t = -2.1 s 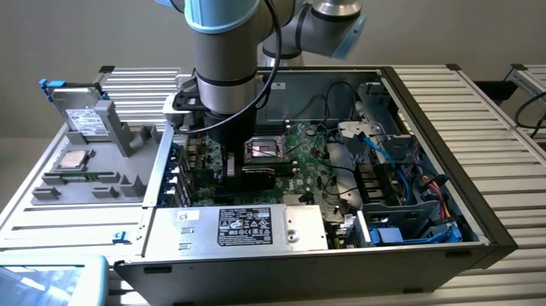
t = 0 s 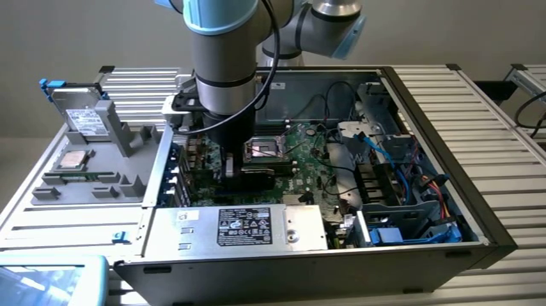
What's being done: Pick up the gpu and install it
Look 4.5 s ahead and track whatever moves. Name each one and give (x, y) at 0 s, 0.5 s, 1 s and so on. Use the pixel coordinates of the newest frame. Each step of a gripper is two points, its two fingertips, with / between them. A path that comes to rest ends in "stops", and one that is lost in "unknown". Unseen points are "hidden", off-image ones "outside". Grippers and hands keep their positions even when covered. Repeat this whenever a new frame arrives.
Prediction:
gripper: (235, 179)/(235, 187) (235, 179)/(234, 187) (235, 179)/(235, 187) (235, 179)/(234, 187) (235, 176)/(234, 189) (235, 169)/(234, 183) (234, 161)/(233, 175) (233, 152)/(232, 166) stops

